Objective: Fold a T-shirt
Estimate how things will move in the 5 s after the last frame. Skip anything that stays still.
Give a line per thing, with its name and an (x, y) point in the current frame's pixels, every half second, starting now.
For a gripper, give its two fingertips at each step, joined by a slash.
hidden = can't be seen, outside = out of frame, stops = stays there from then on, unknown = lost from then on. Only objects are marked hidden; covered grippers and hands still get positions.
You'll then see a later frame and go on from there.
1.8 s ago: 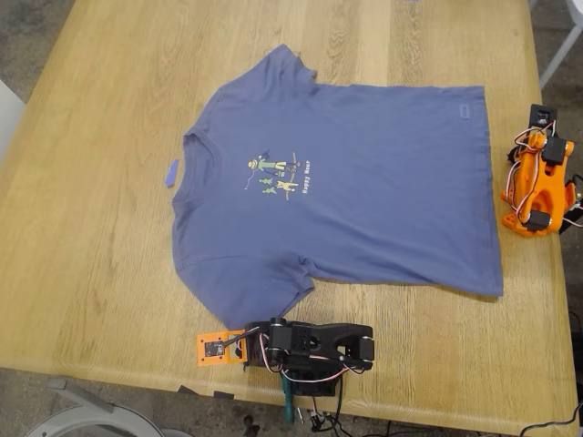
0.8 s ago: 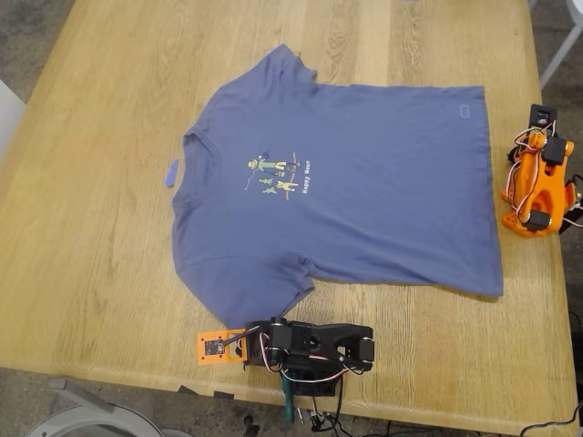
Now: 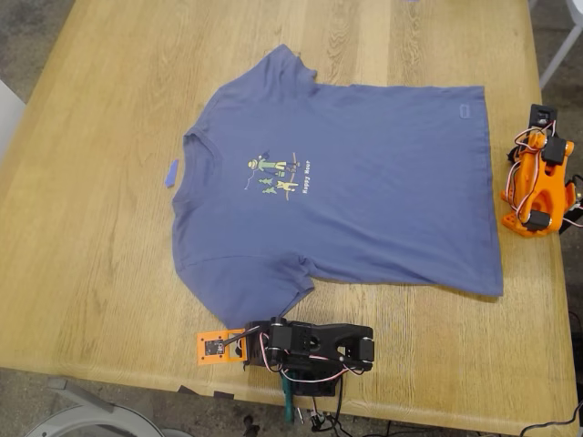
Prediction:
left gripper: (251, 351)/(255, 345) (249, 352)/(255, 343) (229, 341)/(240, 332) (206, 329)/(225, 321) (197, 327)/(223, 313) (196, 321)/(228, 296) (196, 307)/(232, 275) (199, 269)/(232, 245) (191, 250)/(222, 231) (174, 249)/(205, 231) (162, 244)/(194, 227)
right gripper: (511, 157)/(523, 159) (519, 156)/(531, 159) (520, 151)/(534, 154) (517, 142)/(535, 144) (508, 123)/(532, 124) (497, 121)/(525, 114) (480, 131)/(506, 115) (435, 184)/(438, 156) (383, 201)/(383, 173) (365, 210)/(364, 183) (360, 213)/(358, 188)

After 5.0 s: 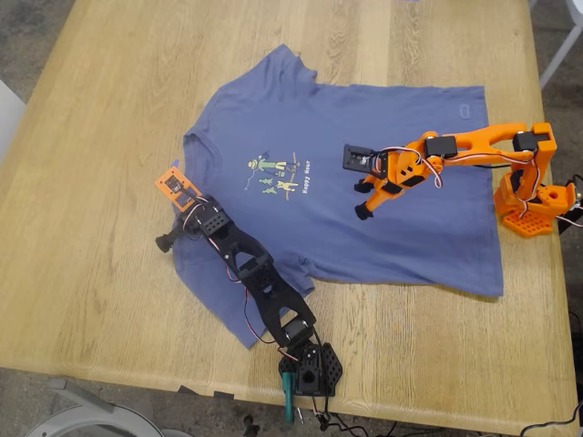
left gripper: (162, 244)/(194, 227) (165, 242)/(196, 227) (168, 241)/(198, 228) (172, 240)/(200, 228) (176, 237)/(200, 227) (180, 234)/(199, 226) (183, 230)/(197, 226) (189, 228)/(198, 226) (197, 228)/(202, 225) (211, 229)/(216, 227) (230, 233)/(235, 230)
right gripper: (360, 213)/(358, 188) (360, 216)/(359, 190) (361, 218)/(360, 193) (357, 218)/(356, 193) (353, 221)/(354, 198) (353, 226)/(354, 204) (355, 232)/(357, 209) (354, 235)/(356, 213) (350, 236)/(354, 216) (349, 239)/(353, 220) (355, 241)/(356, 227)

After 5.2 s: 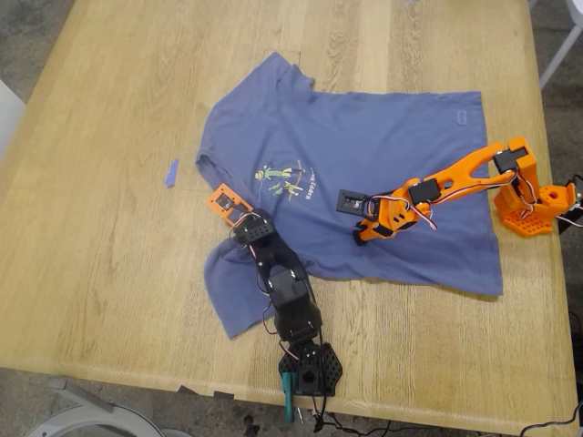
blue T-shirt: (339, 190) (343, 189) (348, 177) (355, 165) (369, 158) (380, 151) stops
left gripper: (238, 235)/(242, 232) (251, 225)/(256, 222) (284, 204)/(289, 202) (322, 185)/(327, 185) (373, 178)/(379, 180) (408, 187)/(413, 189) (430, 197)/(435, 200) (438, 202)/(444, 208) (415, 189)/(431, 202) (401, 183)/(422, 198) (404, 182)/(423, 198)
right gripper: (358, 240)/(358, 230) (363, 233)/(363, 227) (353, 187)/(353, 181) (351, 146)/(351, 141) (377, 127)/(377, 122) (394, 107)/(395, 101) (405, 106)/(406, 100) (410, 107)/(411, 102) stops

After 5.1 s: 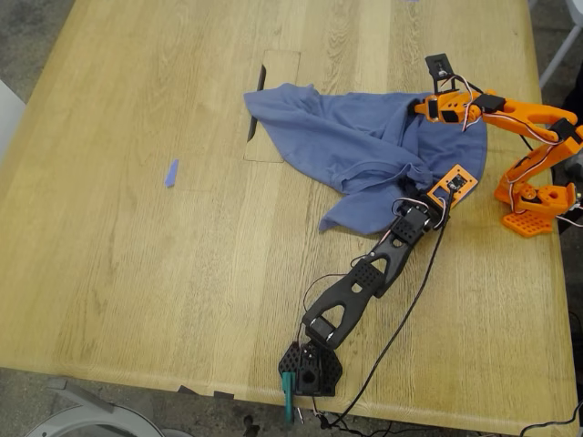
blue T-shirt: (381, 152) (381, 151) (381, 149) (380, 148) (375, 142) (367, 130) (363, 124) (368, 130) (383, 140) (410, 136) (436, 139)
left gripper: (405, 182)/(424, 198) (414, 185)/(424, 196) (414, 181)/(420, 188) (410, 180)/(415, 185) (393, 162)/(399, 166) (366, 130)/(373, 132) (350, 107)/(357, 109) (348, 102)/(356, 104) (352, 100)/(363, 103) (372, 116)/(386, 122) (409, 134)/(424, 143)
right gripper: (413, 110)/(414, 105) (413, 110)/(414, 105) (416, 109)/(417, 103) (421, 108)/(422, 102) (427, 96)/(430, 90) (429, 73)/(435, 65) (423, 53)/(429, 43) (433, 48)/(441, 35) (455, 37)/(464, 24) (486, 31)/(494, 15) (508, 30)/(516, 14)

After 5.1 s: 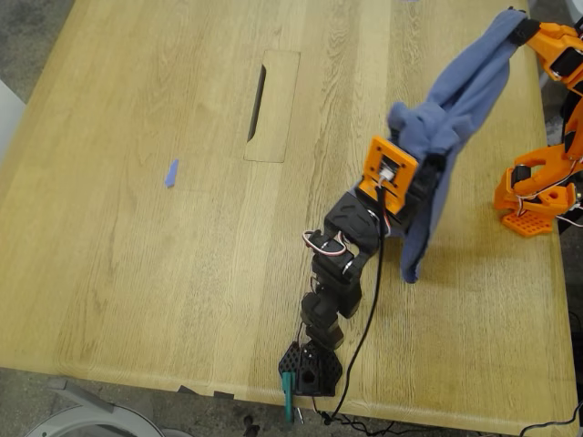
blue T-shirt: (441, 140) (472, 157) (483, 169) (462, 162) (456, 168) (455, 188) (431, 201) (411, 214) (393, 224) (384, 222) (374, 219)
left gripper: (417, 137)/(432, 147) (459, 168)/(471, 180) (475, 186)/(486, 200) (447, 177)/(459, 192) (442, 179)/(455, 194) (442, 195)/(454, 208) (414, 209)/(425, 219) (385, 211)/(395, 218) (357, 209)/(367, 213) (333, 192)/(343, 194) (308, 183)/(317, 182)
right gripper: (512, 30)/(520, 15) (525, 40)/(527, 24) (525, 51)/(525, 34) (516, 45)/(517, 27) (514, 50)/(515, 33) (506, 70)/(505, 54) (486, 101)/(482, 86) (454, 116)/(451, 102) (424, 126)/(421, 113) (397, 120)/(396, 107) (372, 116)/(373, 105)

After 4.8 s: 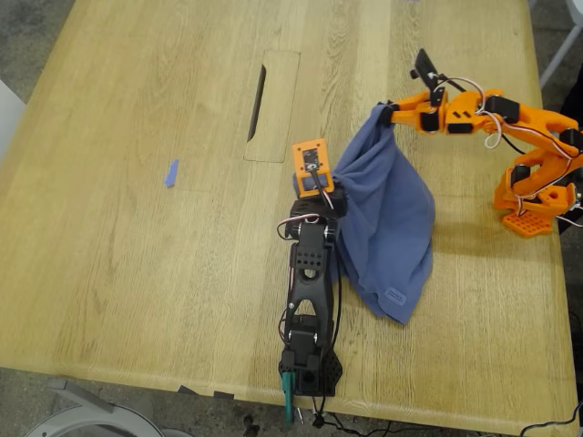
blue T-shirt: (378, 220) (367, 216) (358, 210) (349, 204) (342, 200) (339, 198) (335, 194) (332, 191) (333, 191) (335, 191) (338, 192)
left gripper: (317, 183)/(326, 183) (295, 182)/(303, 180) (283, 181)/(290, 179) (270, 181)/(278, 178) (260, 178)/(267, 175) (257, 174)/(264, 171) (254, 167)/(261, 164) (251, 160)/(259, 157) (253, 160)/(260, 157) (258, 158)/(265, 156) (271, 154)/(278, 152)
right gripper: (381, 117)/(382, 105) (358, 116)/(360, 105) (343, 113)/(345, 103) (328, 111)/(330, 102) (320, 111)/(323, 102) (320, 108)/(323, 99) (324, 109)/(328, 100) (327, 110)/(331, 101) (327, 107)/(330, 98) (335, 104)/(337, 96) (352, 106)/(352, 97)

